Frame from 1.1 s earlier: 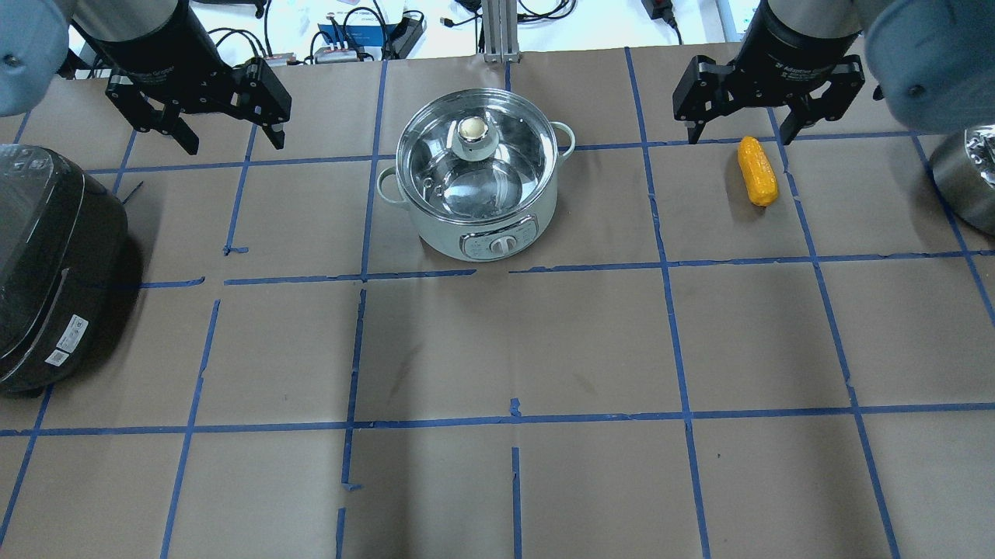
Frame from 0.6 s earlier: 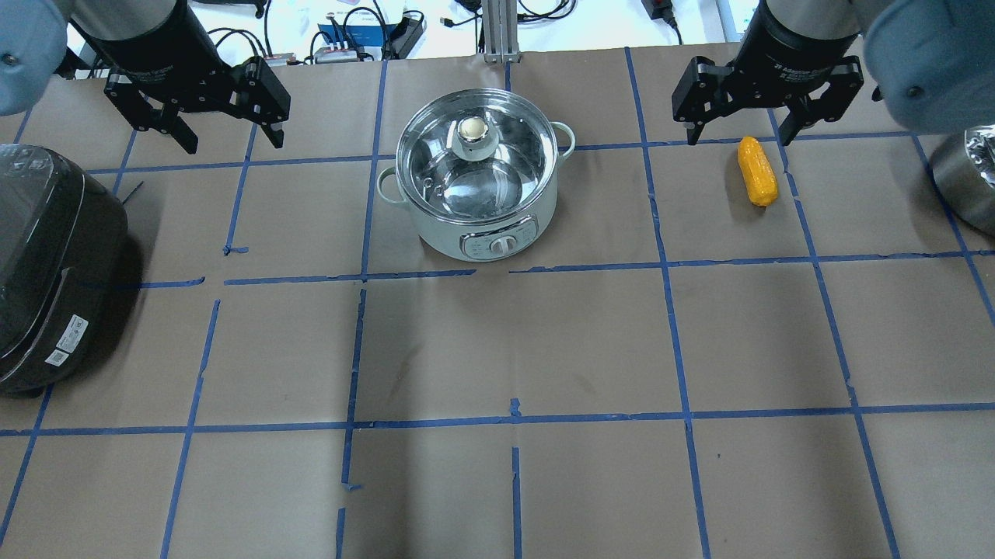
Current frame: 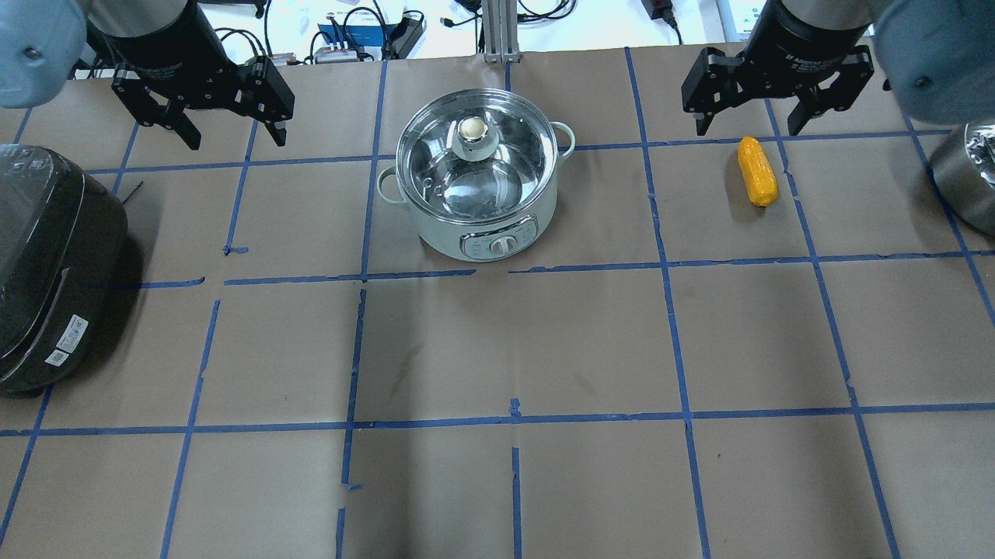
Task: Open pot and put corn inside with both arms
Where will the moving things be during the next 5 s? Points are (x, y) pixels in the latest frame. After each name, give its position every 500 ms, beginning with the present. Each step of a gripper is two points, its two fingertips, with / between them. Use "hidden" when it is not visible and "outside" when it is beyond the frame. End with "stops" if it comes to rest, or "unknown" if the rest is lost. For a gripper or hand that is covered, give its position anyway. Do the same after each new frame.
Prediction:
glass pot lid: (476, 154) (476, 154) (476, 154) (476, 154) (476, 153) (477, 152) (477, 151) (419, 123) (302, 127) (280, 159) (294, 180)
yellow corn cob: (757, 171) (757, 171) (757, 171) (757, 171) (757, 165) (758, 147) (759, 129) (696, 123) (548, 130) (485, 163) (484, 181)
robot's left gripper: (203, 144)/(281, 140) (276, 93)/(349, 93) (397, 84)/(461, 80) (430, 103)/(489, 97) (442, 115)/(500, 108) (449, 131)/(504, 124) (461, 129)/(492, 126) (399, 94)/(433, 92) (274, 100)/(307, 97) (260, 137)/(289, 134) (276, 161)/(302, 158)
robot's right gripper: (702, 128)/(786, 129) (762, 95)/(839, 96) (769, 137)/(828, 138) (736, 165)/(786, 167) (738, 174)/(766, 175) (746, 158)/(769, 158) (737, 130)/(763, 129) (669, 123)/(696, 121) (524, 134)/(548, 129) (473, 166)/(496, 161) (472, 184)/(493, 179)

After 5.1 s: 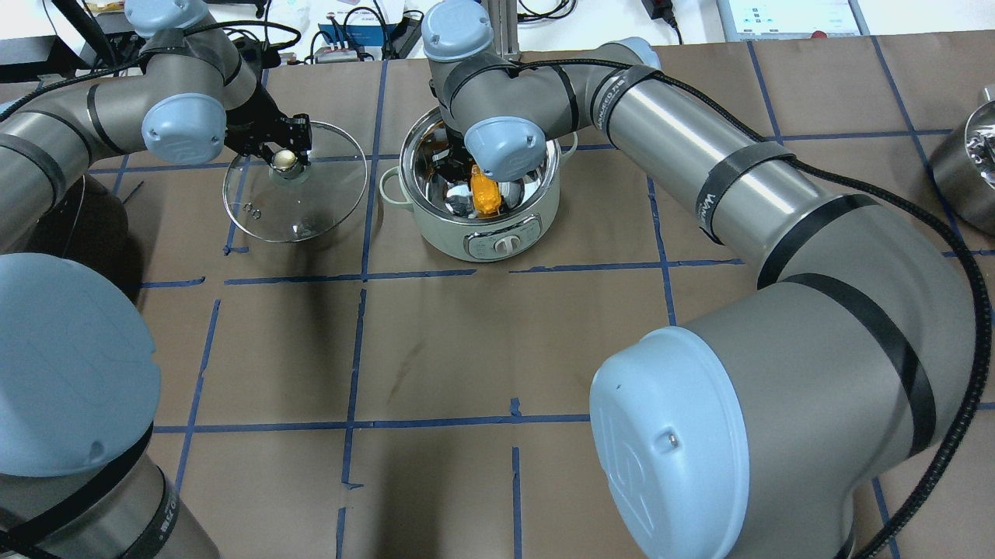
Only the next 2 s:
glass pot lid: (295, 182) (306, 199) stops
robot's left gripper: (276, 162)/(303, 160) (267, 165)/(312, 161) (243, 147)/(299, 141) (203, 154)/(273, 150) (223, 159)/(297, 158)
robot's right gripper: (472, 185)/(494, 180) (459, 172)/(504, 162) (481, 130)/(541, 118) (639, 126)/(713, 120) (678, 174)/(761, 171)

